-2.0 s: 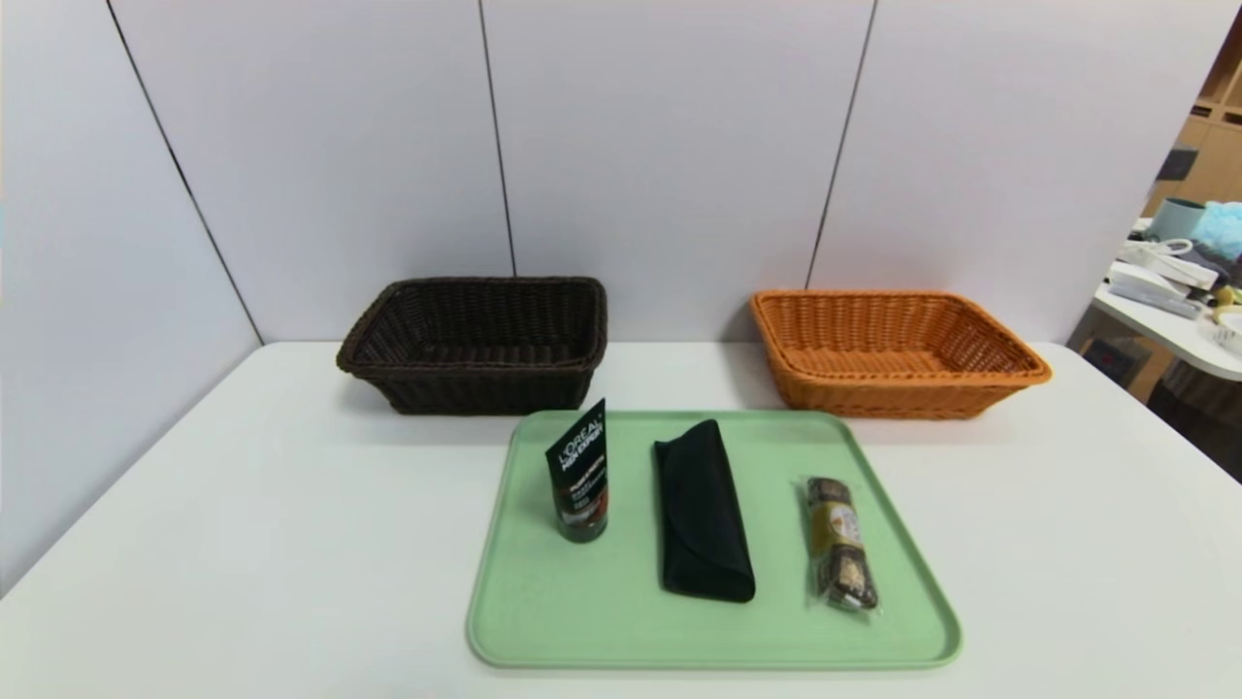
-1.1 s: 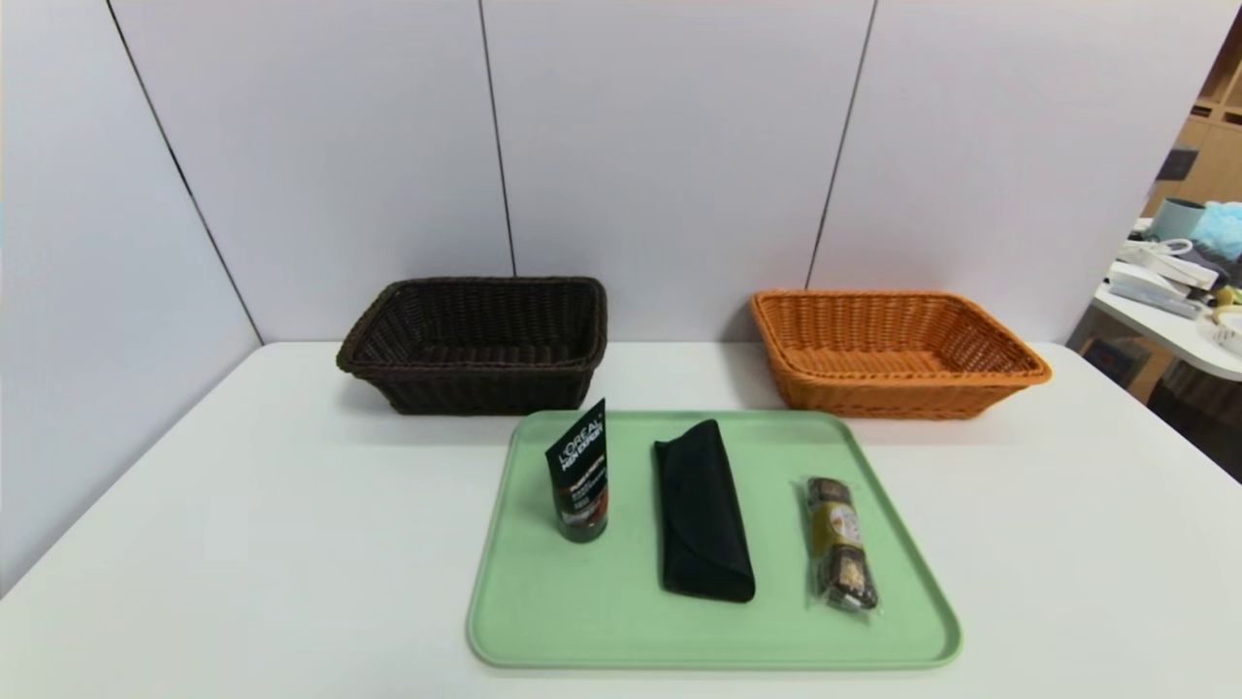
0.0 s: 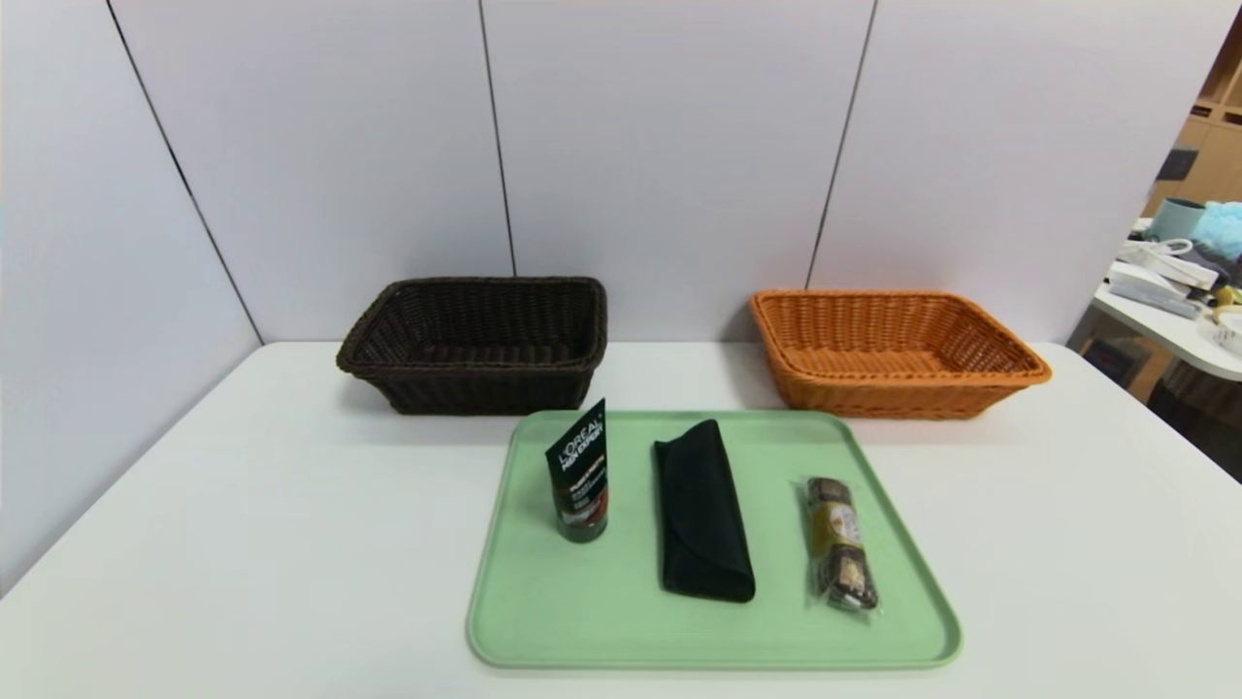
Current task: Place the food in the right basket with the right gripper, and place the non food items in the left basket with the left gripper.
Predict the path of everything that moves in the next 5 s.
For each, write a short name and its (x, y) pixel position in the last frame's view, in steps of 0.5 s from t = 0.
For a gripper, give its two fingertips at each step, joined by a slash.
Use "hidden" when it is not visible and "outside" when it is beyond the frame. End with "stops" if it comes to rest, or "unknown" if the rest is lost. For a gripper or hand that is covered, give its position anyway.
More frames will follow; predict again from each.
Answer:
robot's left gripper: outside outside outside outside/(88, 452) (157, 442)/(268, 443) (202, 472)/(311, 480) (206, 475)/(315, 484) (208, 480)/(317, 491) stops
robot's right gripper: outside outside outside outside (1180, 451)/outside (1103, 470)/(1213, 455) (1005, 465)/(1122, 459) (915, 451)/(1032, 452) (862, 468)/(981, 474) (838, 516)/(961, 521) (809, 527)/(930, 535)

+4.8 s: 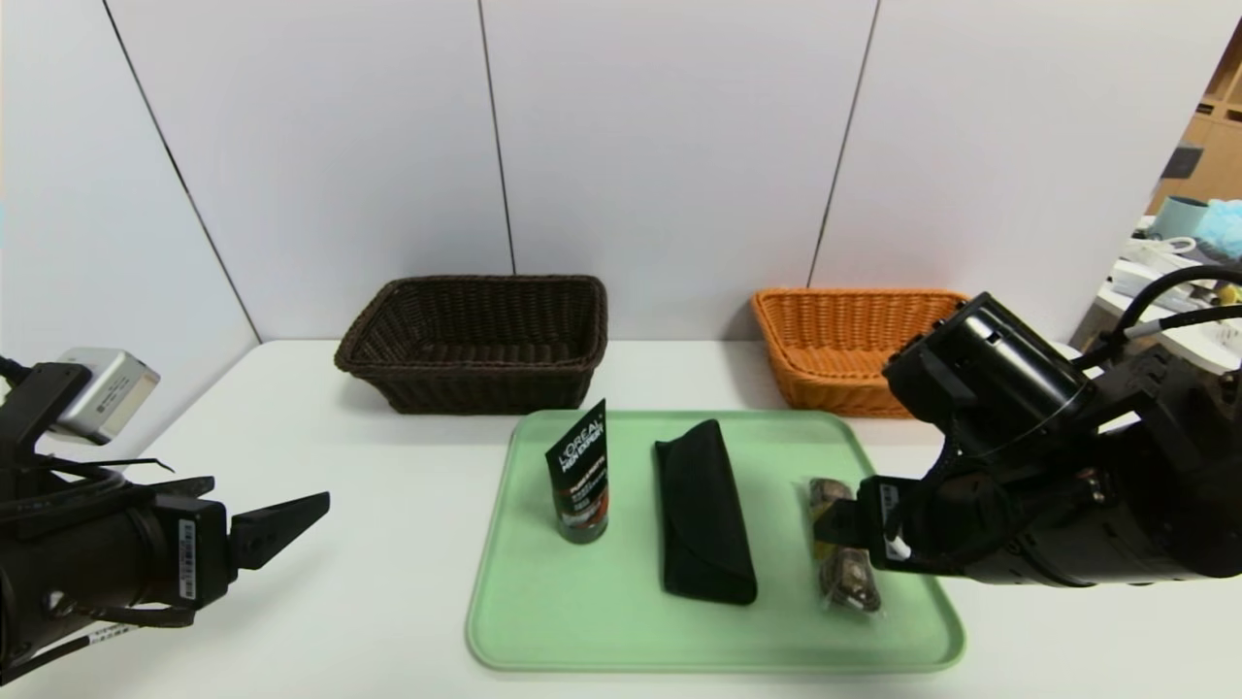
robot's right gripper: (821, 524)/(943, 532) (797, 530)/(917, 536) (775, 533)/(888, 539) (779, 530)/(889, 537) (779, 535)/(888, 542) (776, 537)/(884, 543) (775, 541)/(882, 546) (774, 541)/(881, 546) (778, 538)/(885, 543) (810, 538)/(860, 539) (830, 538)/(840, 538)

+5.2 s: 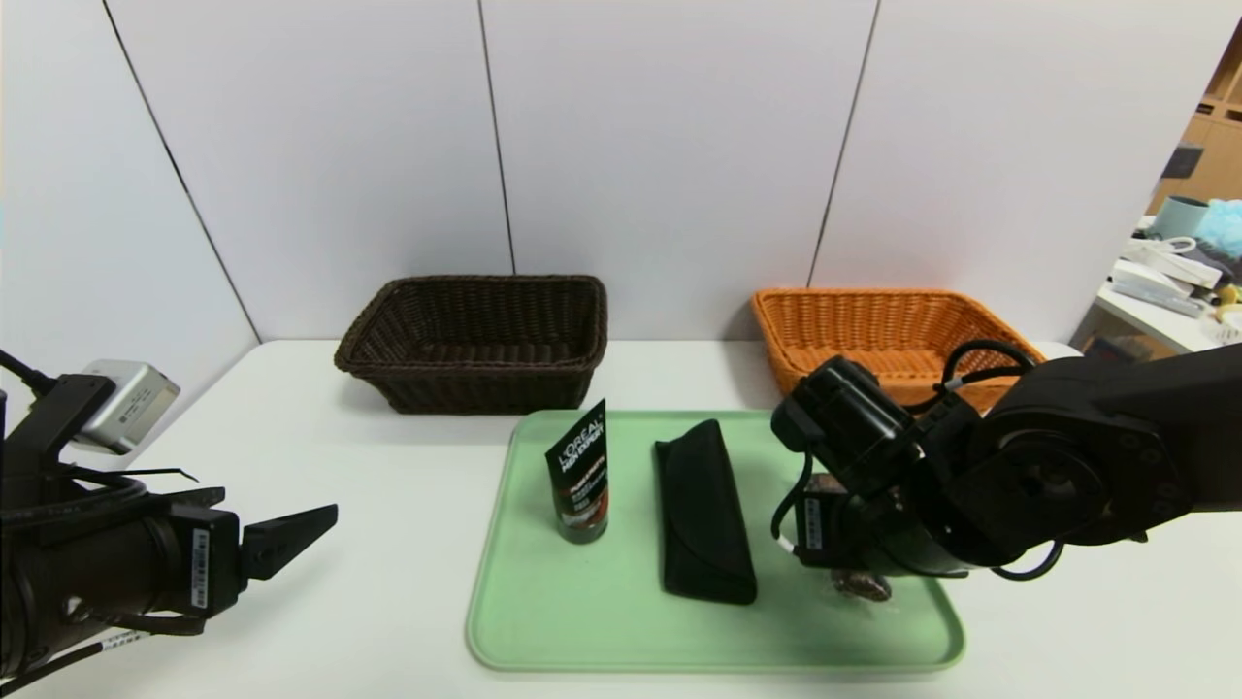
wrapped brown snack with yellow label: (846, 538) (864, 492) (881, 388) (921, 315) (928, 296) (902, 295) (881, 319) (883, 321) (882, 323) (878, 327) (870, 334)
robot's left gripper: (227, 495)/(333, 507) (228, 495)/(333, 507) (229, 495)/(334, 507) (229, 496)/(334, 509) (229, 501)/(334, 514) (227, 513)/(332, 527) (221, 530)/(327, 545) stops
robot's right gripper: (835, 532)/(845, 532) (853, 488)/(864, 488) (870, 387)/(881, 387) (912, 312)/(922, 312) (917, 289)/(927, 289) (893, 292)/(901, 292) (873, 317)/(881, 317) (876, 321)/(884, 321) (878, 323)/(885, 322) (877, 323)/(885, 322) (859, 323)/(901, 320)

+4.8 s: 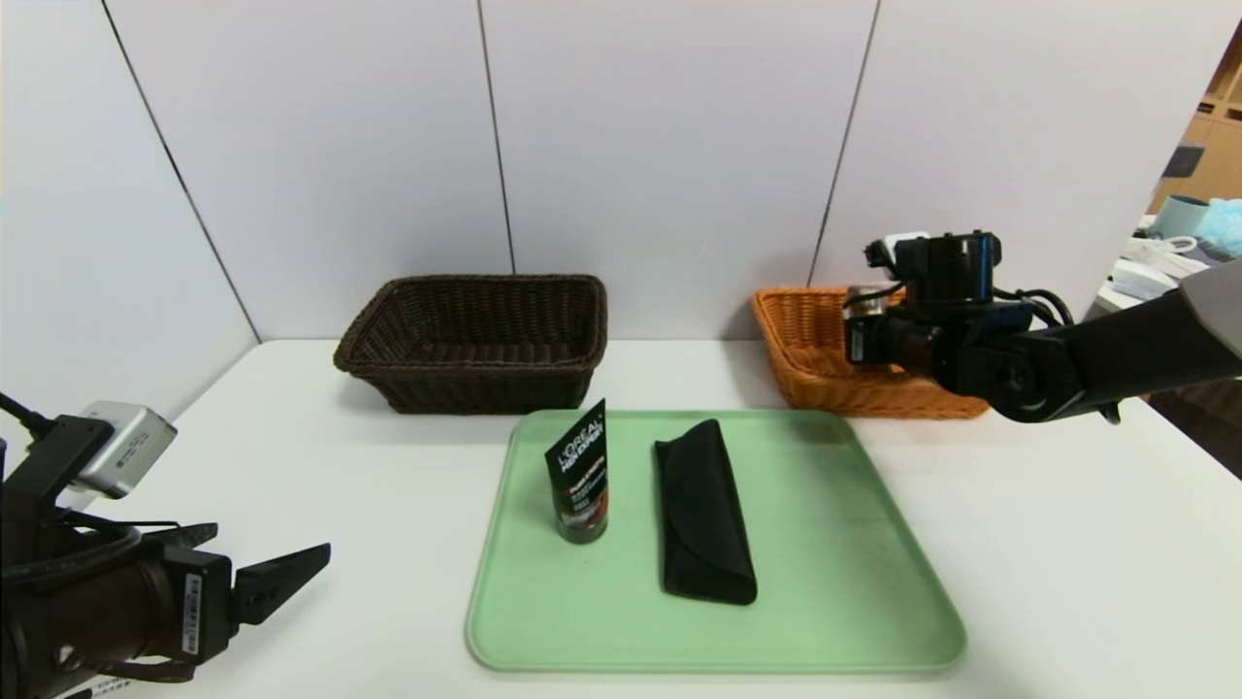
robot's left gripper: (220, 531)/(326, 546) (222, 533)/(328, 548) (224, 534)/(329, 549) (227, 532)/(332, 547) (227, 535)/(331, 551) (226, 541)/(330, 558) (251, 531)/(351, 553) (316, 473)/(413, 496) (399, 511)/(494, 559) (437, 528)/(534, 586) (492, 521)/(591, 577)
robot's right gripper: (869, 323)/(892, 321) (850, 323)/(910, 319) (855, 316)/(934, 309) (910, 305)/(1013, 297) (986, 357)/(1113, 348) (1022, 437)/(1155, 419) (1025, 447)/(1157, 428) (1011, 469)/(1140, 446) (1011, 481)/(1138, 457) (1013, 492)/(1140, 467) (1014, 501)/(1141, 475)

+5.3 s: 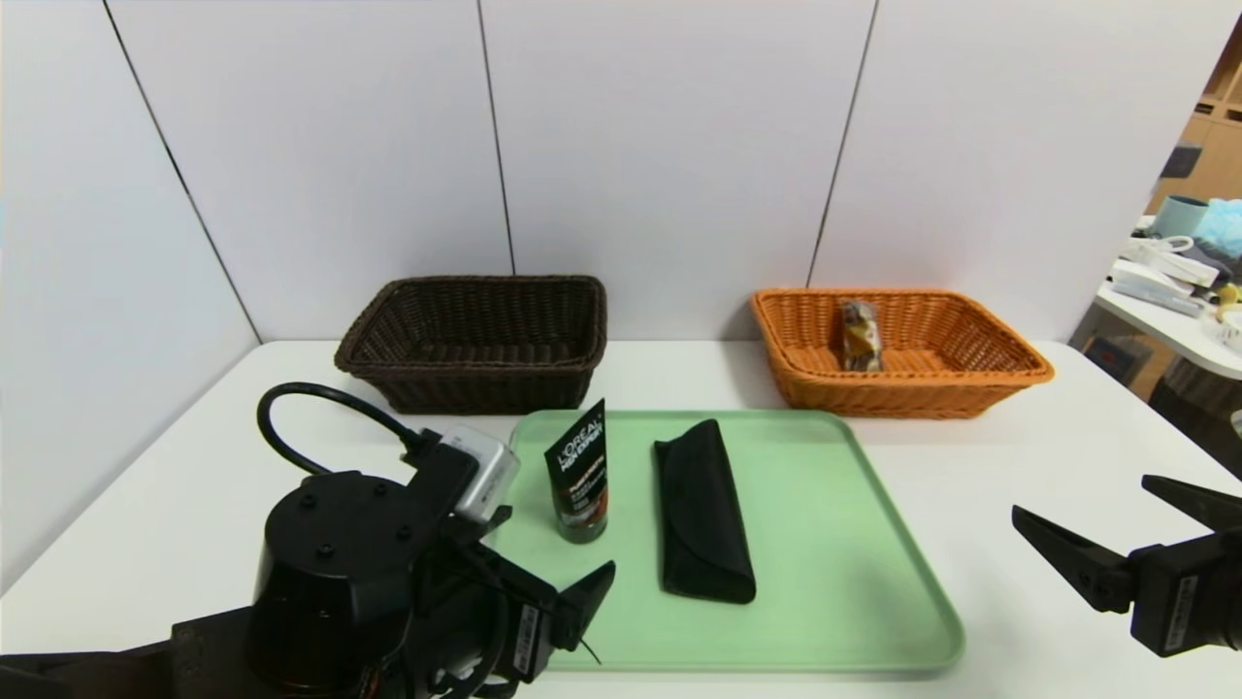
black L'Oreal tube: (578, 476) (578, 476) (578, 476) (578, 475) (576, 473) (575, 471) (569, 468) (561, 465) (552, 460) (548, 446) (513, 384)
robot's left gripper: (512, 514)/(609, 565) (516, 490)/(610, 534) (513, 470)/(605, 507) (522, 459)/(612, 492) (518, 468)/(604, 498) (519, 474)/(603, 505) (519, 474)/(603, 506) (539, 476)/(580, 493) (539, 476)/(578, 492) (536, 458)/(577, 473) (507, 418)/(550, 433)
robot's right gripper: (1021, 506)/(1148, 478) (1029, 511)/(1157, 483) (1032, 518)/(1160, 489) (1031, 523)/(1158, 493) (1027, 526)/(1152, 495) stops

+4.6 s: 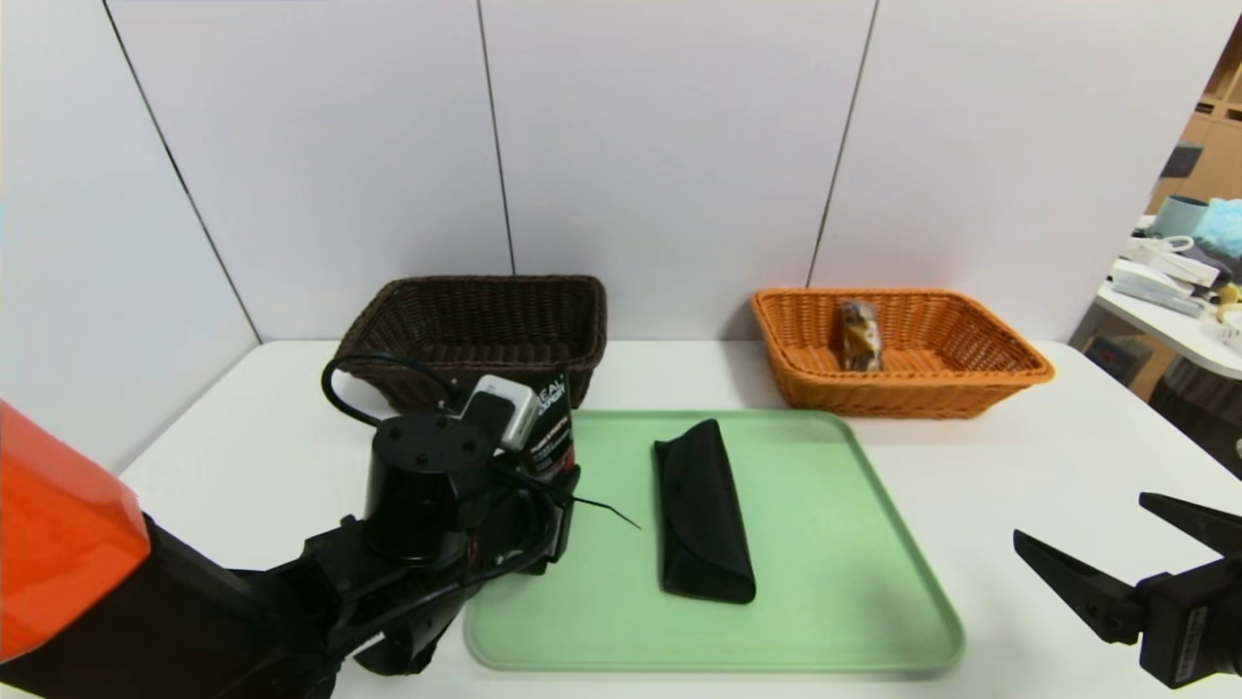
black L'Oreal tube: (547, 443) (505, 370) (462, 297) (451, 261) (459, 274) (466, 291) (466, 292) (466, 291) (469, 302) (479, 326) (483, 328)
robot's left gripper: (534, 453)/(575, 468) (497, 404)/(540, 417) (451, 323)/(495, 332) (442, 291)/(483, 297) (450, 305)/(487, 310) (455, 318)/(490, 324) (456, 321)/(491, 326) (454, 319)/(489, 325) (451, 318)/(493, 325) (440, 316)/(504, 327) (451, 321)/(527, 338)
robot's right gripper: (1022, 529)/(1146, 496) (1024, 533)/(1148, 497) (1023, 539)/(1147, 503) (1022, 540)/(1146, 503) (1021, 540)/(1144, 503) (1015, 543)/(1137, 505) (1011, 547)/(1132, 508) stops

